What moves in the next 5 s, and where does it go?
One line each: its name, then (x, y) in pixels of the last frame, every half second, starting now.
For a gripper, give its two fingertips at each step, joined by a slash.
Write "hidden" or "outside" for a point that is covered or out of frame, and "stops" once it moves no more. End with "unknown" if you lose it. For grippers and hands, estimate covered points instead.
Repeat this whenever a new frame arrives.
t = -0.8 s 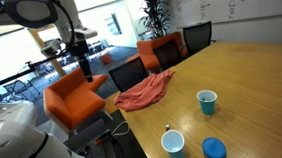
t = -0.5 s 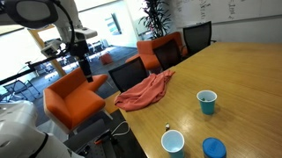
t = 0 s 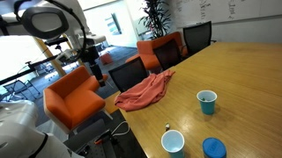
gripper: (104, 85)/(100, 79) (129, 103)/(125, 95) (139, 117)/(135, 108) (149, 120)/(148, 107) (161, 119)/(159, 106) (165, 127)/(164, 114) (166, 127)/(165, 115) (167, 130)/(166, 117) (169, 129)/(168, 123) (172, 123)/(172, 118) (194, 96)/(192, 92)

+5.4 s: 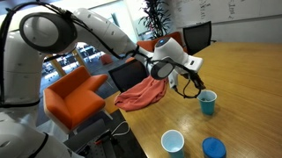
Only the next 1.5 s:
gripper: (204, 88)/(202, 84) (209, 93)/(207, 89) (208, 93)/(204, 85) (205, 89)/(200, 79)

